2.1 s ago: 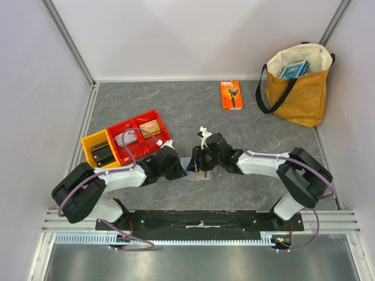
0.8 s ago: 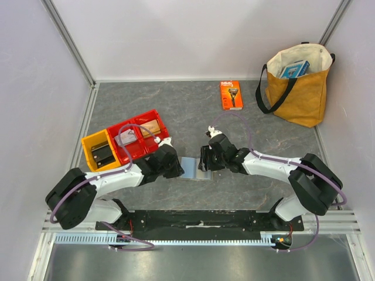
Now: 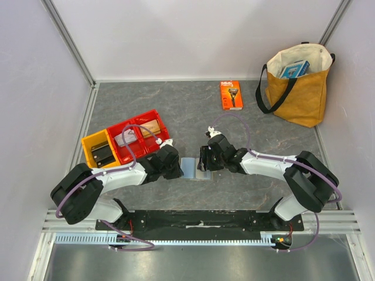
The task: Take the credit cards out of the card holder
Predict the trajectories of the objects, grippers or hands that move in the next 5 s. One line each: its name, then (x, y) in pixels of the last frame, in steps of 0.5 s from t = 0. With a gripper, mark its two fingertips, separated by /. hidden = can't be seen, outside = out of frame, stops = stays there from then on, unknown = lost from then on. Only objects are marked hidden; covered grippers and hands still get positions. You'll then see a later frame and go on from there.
robot's right gripper: (199, 167)/(208, 166) (200, 166)/(209, 165) (202, 168)/(211, 167) (203, 167)/(211, 166) (203, 168)/(210, 168) (203, 168)/(209, 167) (200, 168)/(207, 167) (196, 165)/(203, 163) (190, 167)/(197, 165) (186, 165)/(193, 163) (190, 164)/(197, 162)

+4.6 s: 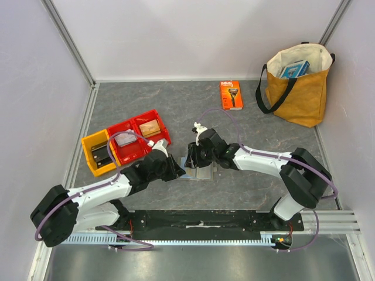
gold credit card: (191, 167) (190, 168) (190, 168) (190, 168) (190, 168) (193, 168) (195, 168) (195, 168) (202, 164) (212, 159) (216, 149)
robot's left gripper: (183, 172)/(184, 172) (182, 173)/(183, 172) (186, 168)/(187, 168) (184, 169)/(184, 169) (185, 170)/(185, 170) (185, 171)/(185, 171) (185, 171)/(185, 171) (185, 171)/(185, 171) (185, 172)/(185, 172) (183, 171)/(183, 171) (189, 159)/(198, 156)
robot's right gripper: (186, 165)/(193, 163) (193, 164)/(200, 162) (207, 159)/(214, 157) (198, 163)/(203, 163) (194, 166)/(196, 167) (196, 167)/(196, 167) (200, 167)/(200, 167) (198, 165)/(199, 166) (199, 165)/(199, 165) (215, 159)/(215, 159) (226, 142)/(226, 142)

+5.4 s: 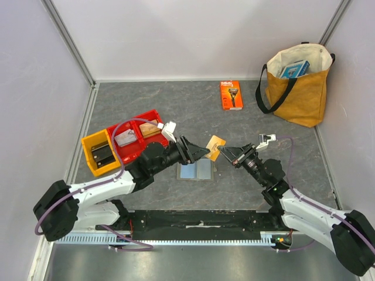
gold credit card: (215, 148) (214, 148) (208, 150) (202, 153) (202, 152) (200, 145) (195, 141) (164, 132) (148, 127) stops
robot's left gripper: (203, 151)/(209, 150) (208, 151)/(208, 151) (197, 147)/(197, 147) (196, 156)/(196, 156) (191, 149)/(195, 152) (191, 146)/(196, 148) (193, 144)/(193, 144) (155, 134)/(155, 134) (145, 126)/(145, 126) (148, 121)/(148, 121) (145, 124)/(147, 122)
robot's right gripper: (219, 147)/(219, 147) (217, 146)/(217, 146) (214, 146)/(217, 146) (207, 153)/(209, 148) (207, 150)/(207, 150) (209, 145)/(209, 145) (207, 145)/(207, 144) (209, 149)/(215, 143) (211, 153)/(221, 147) stops

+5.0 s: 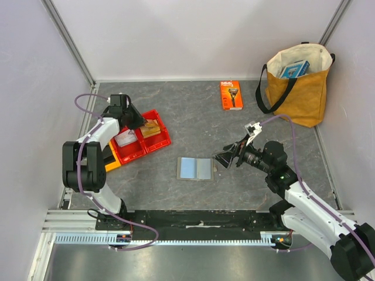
robot's left gripper: (144, 124)/(147, 122) (139, 119)/(146, 114) (177, 139)/(188, 139) (186, 168)/(190, 168) (183, 179)/(185, 178) (183, 179)/(184, 179) (183, 163)/(186, 162) (182, 172)/(184, 172) (184, 176)/(185, 175) (184, 177)/(186, 177) (182, 179)/(184, 179)
robot's right gripper: (212, 155)/(223, 148) (213, 156)/(223, 149) (205, 161)/(216, 156) (200, 165)/(211, 164) (204, 166)/(211, 166) (204, 167)/(210, 167) (204, 167)/(209, 167) (205, 167)/(209, 167) (205, 167)/(208, 167) (201, 168)/(204, 167) (186, 162)/(190, 161)

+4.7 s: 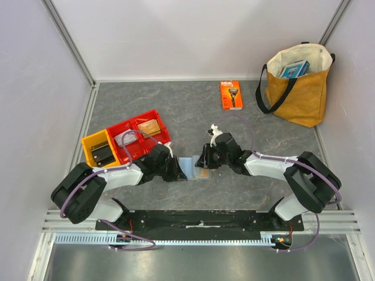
robot's left gripper: (184, 178)/(186, 178) (180, 174)/(182, 174) (185, 164)/(187, 164) (182, 171)/(184, 171) (180, 174)/(182, 173) (180, 174)/(182, 173) (182, 175)/(184, 175) (183, 176)/(185, 176) (181, 178)/(182, 177) (183, 173)/(185, 172) (187, 171)/(187, 171)
robot's right gripper: (196, 165)/(199, 165) (180, 165)/(186, 163) (193, 158)/(201, 156) (200, 160)/(209, 159) (201, 164)/(209, 163) (200, 165)/(206, 164) (195, 165)/(197, 164) (188, 166)/(190, 165) (185, 167)/(188, 167) (183, 168)/(189, 167) (187, 164)/(188, 164)

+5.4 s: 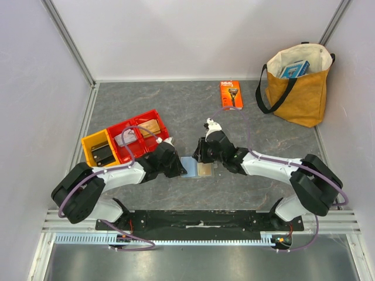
gold card with black stripe: (204, 166) (204, 166) (203, 166) (203, 166) (203, 166) (203, 166) (199, 164) (196, 165) (193, 167) stops
robot's right gripper: (194, 155)/(198, 154) (205, 163)/(211, 162) (206, 163)/(210, 163) (204, 163)/(210, 162) (205, 164)/(211, 163) (205, 165)/(209, 164) (200, 161)/(202, 160) (190, 164)/(194, 163) (187, 166)/(192, 165) (198, 159)/(202, 158) (196, 163)/(198, 163)

